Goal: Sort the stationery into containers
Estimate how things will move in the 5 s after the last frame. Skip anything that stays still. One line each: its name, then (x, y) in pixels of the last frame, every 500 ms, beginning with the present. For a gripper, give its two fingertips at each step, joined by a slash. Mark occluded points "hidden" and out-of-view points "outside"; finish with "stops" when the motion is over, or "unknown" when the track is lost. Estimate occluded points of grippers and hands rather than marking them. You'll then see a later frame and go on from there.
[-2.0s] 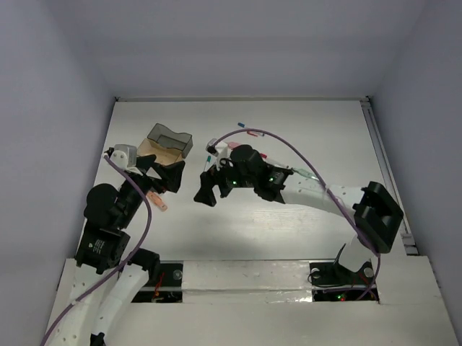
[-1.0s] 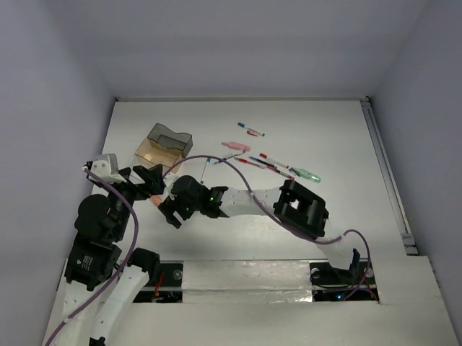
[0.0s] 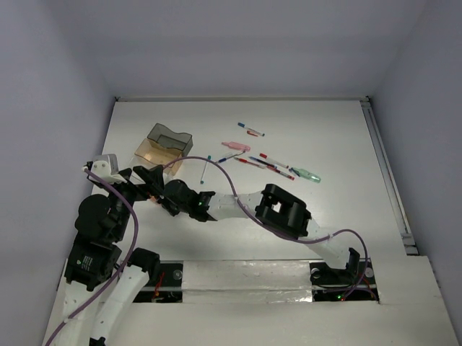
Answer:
orange translucent highlighter: (157, 201) (179, 207) (197, 195) (214, 176) (215, 174) (215, 176) (209, 175) (206, 178) (215, 188) (226, 198) (229, 196)
robot's left gripper: (132, 168)/(162, 165) (141, 165)/(170, 163) (173, 165)/(195, 167) (199, 178)/(207, 178) (209, 182)/(213, 181) (212, 181)/(216, 179) (212, 181)/(216, 179) (212, 179)/(214, 178) (215, 185)/(217, 185) (235, 201)/(236, 202) (240, 203)/(241, 204)
robot's right gripper: (163, 206)/(165, 203) (185, 214)/(187, 211) (207, 196)/(210, 193) (219, 177)/(223, 175) (218, 179)/(221, 177) (216, 179)/(220, 177) (216, 182)/(219, 181) (210, 191)/(214, 189) (212, 202)/(224, 189) (220, 195)/(227, 182) (221, 194)/(222, 190)

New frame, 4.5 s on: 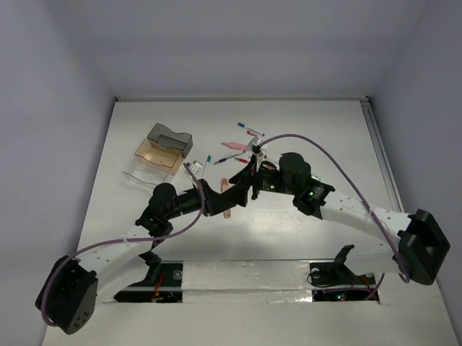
orange translucent highlighter: (226, 198) (228, 196) (231, 195) (233, 186) (236, 177) (240, 176) (244, 173) (243, 174) (240, 175) (244, 173) (247, 170)
robot's left gripper: (234, 201)/(235, 202) (240, 203)/(241, 204) (239, 197)/(242, 200) (238, 196)/(242, 205) (236, 196)/(239, 203) (229, 190)/(232, 195) (224, 192)/(225, 195) (238, 193)/(239, 195) (242, 190)/(245, 192) (243, 187)/(246, 192) (236, 189)/(239, 192)
robot's right gripper: (220, 195)/(228, 181) (221, 194)/(222, 191) (223, 189)/(225, 185) (230, 166)/(230, 166) (236, 159)/(237, 159) (240, 155)/(241, 154) (245, 155)/(246, 155) (241, 157)/(242, 157) (240, 158)/(242, 158) (246, 154)/(247, 154) (248, 150)/(249, 149)

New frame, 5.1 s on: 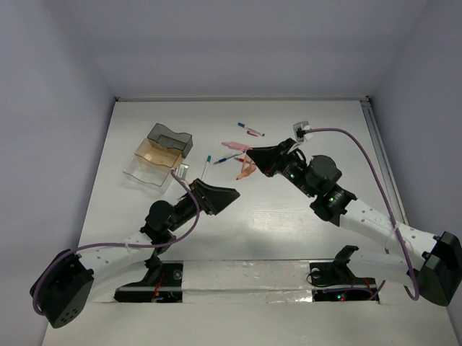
orange translucent highlighter: (246, 169) (246, 157) (245, 145) (245, 148) (245, 152) (245, 154) (244, 156) (244, 156) (243, 156) (242, 157) (244, 161)
robot's left gripper: (235, 189)/(239, 192) (234, 185)/(237, 188) (247, 179)/(251, 178) (248, 180)/(253, 181) (245, 174)/(249, 177) (244, 166)/(248, 171) (243, 164)/(246, 170) (241, 164)/(244, 169) (242, 166)/(243, 169) (239, 167)/(240, 169) (239, 171)/(239, 172)
robot's right gripper: (248, 149)/(249, 148) (251, 132)/(252, 132) (253, 125)/(254, 124) (255, 128)/(256, 128) (253, 130)/(254, 130) (252, 134)/(253, 134) (252, 135)/(253, 134) (252, 134)/(253, 134) (251, 135)/(252, 134) (252, 134)/(252, 134) (255, 141)/(255, 141)

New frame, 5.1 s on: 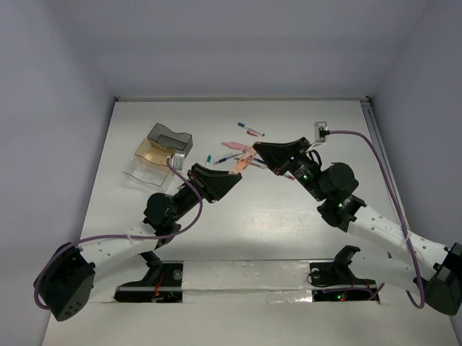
orange translucent highlighter: (244, 161) (239, 165) (236, 166) (234, 167) (233, 167) (229, 180) (229, 190) (232, 182) (235, 172) (236, 177) (237, 179)
robot's left gripper: (239, 172)/(240, 174) (234, 176)/(234, 179) (230, 177)/(231, 180) (229, 177)/(229, 180) (229, 176)/(229, 179) (231, 175)/(231, 179) (225, 170)/(226, 175) (207, 167)/(207, 182) (214, 170)/(220, 191) (224, 171)/(230, 195) (235, 180)/(237, 198)
robot's right gripper: (254, 144)/(255, 144) (254, 148)/(255, 148) (250, 151)/(250, 151) (246, 154)/(246, 153) (245, 152)/(245, 151) (245, 154)/(246, 154) (235, 175)/(236, 175) (241, 164)/(241, 163) (244, 153)/(245, 153) (245, 159)/(245, 158) (245, 160)/(245, 160)

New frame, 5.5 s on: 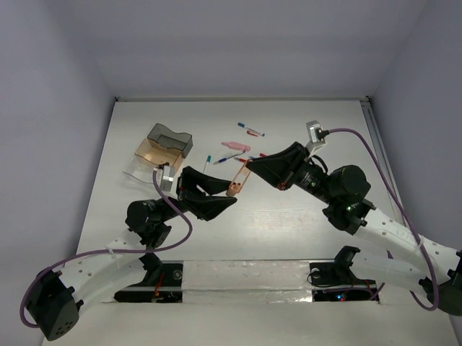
orange translucent highlighter: (238, 180) (241, 179) (241, 174) (241, 172) (240, 172) (242, 172) (243, 171) (241, 171) (231, 221) (221, 308) (222, 309)
robot's left gripper: (235, 184)/(236, 197) (235, 188)/(235, 193) (236, 186)/(236, 190) (235, 182)/(236, 185) (237, 179)/(238, 182) (238, 177)/(239, 179) (241, 173)/(242, 176) (239, 170)/(240, 172) (223, 142)/(223, 142) (213, 147)/(213, 147) (188, 151)/(192, 152)
robot's right gripper: (247, 160)/(247, 160) (250, 159)/(250, 158) (248, 156)/(248, 155) (246, 154)/(247, 153) (243, 160)/(243, 159) (242, 164)/(243, 163) (244, 162)/(245, 161) (243, 164)/(243, 164) (229, 205)/(239, 196) (230, 205)/(235, 200) (234, 266)/(235, 264)

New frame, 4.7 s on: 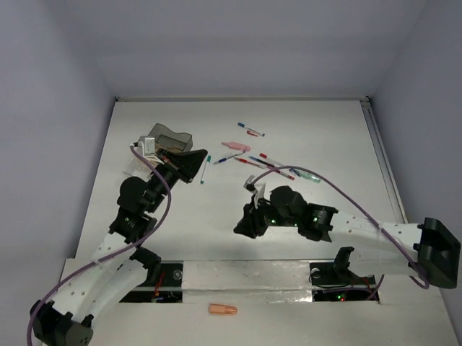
orange translucent highlighter: (222, 309) (222, 309) hidden hidden hidden (154, 183) hidden (142, 159) (146, 172) stops
robot's left gripper: (205, 150)/(205, 150) (179, 152)/(187, 153) (163, 158)/(174, 160) (159, 162)/(170, 165) (152, 161)/(167, 165) (121, 160)/(149, 161) (119, 163)/(148, 160) (115, 164)/(144, 160) (115, 164)/(144, 160) (123, 161)/(153, 159) (143, 156)/(172, 157)
robot's right gripper: (233, 231)/(236, 226) (232, 285)/(234, 276) (218, 317)/(220, 301) (219, 313)/(220, 305) (208, 295)/(209, 288) (161, 198)/(165, 193) (138, 162)/(142, 158) (141, 166)/(144, 162) (141, 167)/(147, 159) (193, 133)/(197, 130) (224, 135)/(230, 130)

